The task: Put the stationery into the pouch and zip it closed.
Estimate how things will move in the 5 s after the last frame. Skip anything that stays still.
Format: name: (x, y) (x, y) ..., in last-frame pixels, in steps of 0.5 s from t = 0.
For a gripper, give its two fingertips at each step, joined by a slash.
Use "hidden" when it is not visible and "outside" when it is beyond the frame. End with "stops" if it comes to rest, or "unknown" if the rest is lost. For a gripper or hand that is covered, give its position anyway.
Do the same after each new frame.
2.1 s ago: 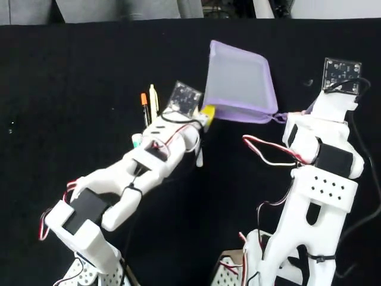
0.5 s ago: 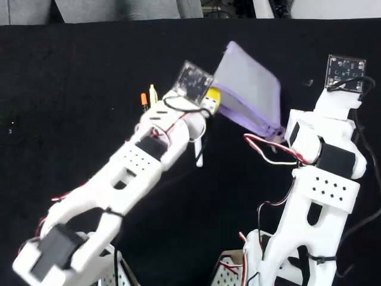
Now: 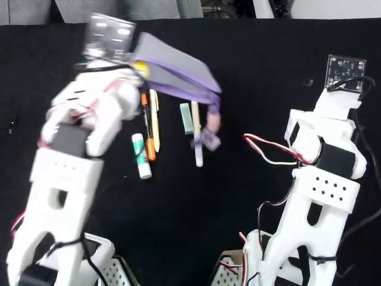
purple mesh zipper pouch: (173, 70) (77, 67) (54, 94) (55, 95) (61, 95) (68, 95) (74, 92) (79, 88) (82, 95) (84, 99) (84, 99)
white and beige pen: (197, 132) (197, 132) (197, 132) (197, 132) (207, 135) (219, 139) (229, 139) (233, 135) (232, 139) stops
left gripper: (135, 59)/(141, 64) (36, 67)/(43, 72) (15, 94)/(22, 98) (16, 95)/(23, 100) (23, 95)/(29, 100) (30, 94)/(37, 99) (36, 93)/(43, 98) (41, 92)/(48, 97) (46, 96)/(53, 101) (49, 99)/(56, 103) (49, 99)/(56, 103)
right gripper: (300, 116)/(324, 116) (245, 113)/(269, 111) (202, 108)/(221, 104) (193, 111)/(211, 108) (203, 114)/(217, 112) (217, 117)/(227, 116) (229, 115)/(238, 116) (233, 107)/(246, 108) (231, 102)/(250, 103) (229, 111)/(249, 113) (228, 119)/(245, 120)

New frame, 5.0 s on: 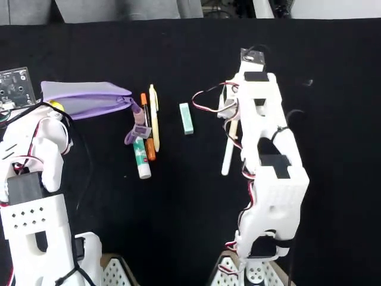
purple mesh zipper pouch: (84, 99) (84, 99) (84, 99) (84, 99) (87, 99) (94, 99) (98, 99) stops
white and beige pen: (231, 141) (230, 139) (231, 124) (225, 98) (196, 89) (152, 83) (124, 82) (115, 90) (113, 103) (122, 119) (120, 118)
left gripper: (49, 99)/(56, 103) (49, 99)/(56, 103) (49, 99)/(56, 103) (49, 99)/(56, 103) (51, 99)/(59, 103) (58, 99)/(65, 103) (62, 99)/(69, 104) stops
right gripper: (228, 119)/(245, 120) (229, 117)/(240, 118) (231, 99)/(239, 100) (224, 67)/(233, 68) (192, 58)/(204, 56) (144, 58)/(157, 55) (114, 64)/(129, 59) (103, 78)/(116, 70) (97, 98)/(107, 88) (105, 117)/(114, 105) (103, 114)/(113, 102)

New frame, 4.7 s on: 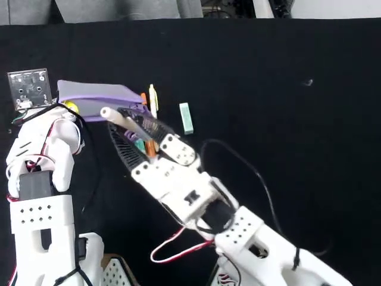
purple mesh zipper pouch: (98, 101) (98, 101) (98, 100) (98, 101) (97, 103) (88, 99) (88, 98) (83, 95) (83, 98) (73, 96) (77, 92)
white and beige pen: (126, 124) (115, 114) (113, 110) (108, 101) (99, 119) (105, 126) (104, 124) (110, 101) (107, 108) (96, 101) (78, 99)
left gripper: (62, 99)/(69, 104) (62, 99)/(69, 104) (62, 99)/(69, 104) (62, 99)/(69, 104) (63, 99)/(70, 104) (52, 96)/(59, 101) (51, 96)/(58, 101) (51, 96)/(58, 101) (49, 97)/(57, 101) (38, 98)/(45, 103) (42, 97)/(48, 101)
right gripper: (109, 122)/(118, 109) (99, 108)/(110, 98) (96, 108)/(105, 95) (93, 102)/(103, 88) (88, 127)/(97, 111) (98, 146)/(104, 124) (98, 144)/(104, 121) (105, 105)/(114, 94) (101, 112)/(112, 95) (114, 97)/(129, 74) (141, 91)/(158, 74)

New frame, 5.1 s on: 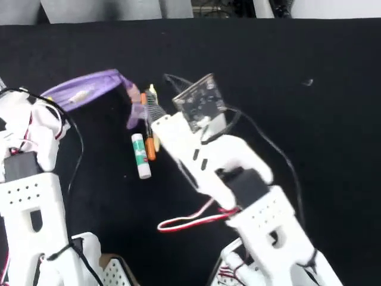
purple mesh zipper pouch: (79, 91) (77, 88) (56, 87) (49, 87) (49, 87) (49, 87) (49, 87) (58, 86) (64, 85) (73, 86) (81, 88)
white and beige pen: (74, 99) (71, 95) (54, 96) (47, 97) (47, 97) (47, 97) (47, 97) (52, 95) (56, 94) (63, 94) (71, 94)
pale yellow pen: (155, 118) (155, 118) (155, 118) (155, 118) (155, 119) (155, 120) (157, 117) (164, 94) (169, 67) (182, 67) (166, 74)
left gripper: (43, 97)/(49, 101) (46, 95)/(52, 100) (23, 98)/(29, 104) (15, 100)/(21, 105) (15, 100)/(21, 105) (15, 100)/(21, 105) (15, 100)/(21, 105) (25, 97)/(31, 103) (31, 96)/(37, 102) (41, 96)/(47, 101) (50, 95)/(56, 99)
right gripper: (146, 91)/(164, 74) (177, 88)/(199, 80) (181, 101)/(202, 95) (168, 104)/(186, 99) (158, 104)/(171, 100) (149, 104)/(157, 101) (147, 97)/(154, 95) (153, 69)/(161, 66) (157, 38)/(168, 35) (168, 33)/(183, 28) (152, 40)/(169, 33)

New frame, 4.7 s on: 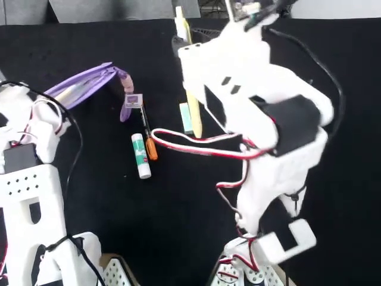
purple mesh zipper pouch: (77, 87) (84, 88) (88, 89) (88, 88) (89, 87) (91, 88) (92, 88) (89, 85) (83, 88) (54, 88) (40, 88)
white and beige pen: (67, 94) (73, 94) (77, 94) (78, 93) (79, 92) (79, 92) (79, 93) (77, 92) (71, 94) (44, 99) (31, 101)
pale yellow pen: (189, 73) (151, 75) (127, 74) (112, 83) (92, 98) (94, 93) (95, 87) (85, 90) (77, 91) (48, 97) (35, 100)
left gripper: (46, 95)/(52, 100) (52, 94)/(58, 99) (56, 94)/(62, 98) (56, 94)/(62, 98) (56, 94)/(62, 98) (57, 94)/(63, 99) (57, 94)/(63, 99) (55, 94)/(61, 98) (47, 95)/(53, 100) (20, 99)/(26, 105) (7, 101)/(13, 107)
right gripper: (174, 38)/(191, 30) (138, 42)/(154, 34) (117, 46)/(133, 37) (103, 68)/(116, 56) (78, 98)/(90, 84) (82, 96)/(93, 83) (86, 95)/(96, 82) (92, 89)/(108, 72) (111, 61)/(131, 40) (134, 66)/(153, 52) (140, 87)/(158, 79)

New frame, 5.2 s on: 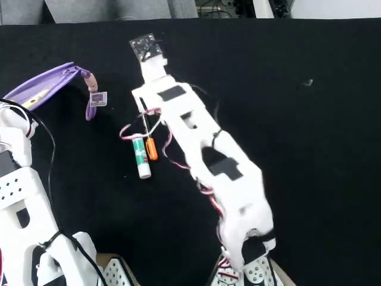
purple mesh zipper pouch: (40, 88) (40, 88) (40, 88) (41, 88) (44, 88) (71, 90) (100, 91) stops
white and beige pen: (31, 101) (31, 101) (31, 101) (32, 101) (34, 101) (63, 101) (93, 101) stops
pale yellow pen: (35, 100) (35, 100) (35, 100) (35, 100) (37, 100) (65, 101) (95, 103) stops
orange and black pen: (146, 127) (146, 127) (149, 128) (156, 131) (164, 135) (176, 96) (188, 55) (196, 70) (159, 68) (123, 58) (126, 60)
left gripper: (7, 101)/(13, 107) (7, 101)/(13, 107) (7, 101)/(13, 107) (8, 101)/(14, 106) (11, 100)/(16, 104) (35, 96)/(41, 101) (62, 92)/(68, 97) stops
right gripper: (138, 98)/(157, 91) (136, 109)/(149, 104) (141, 109)/(150, 106) (145, 109)/(152, 106) (149, 110)/(156, 106) (162, 65)/(173, 61) (176, 18)/(190, 13) (183, 29)/(199, 23) (142, 30)/(157, 21) (110, 26)/(124, 18) (124, 44)/(141, 38)

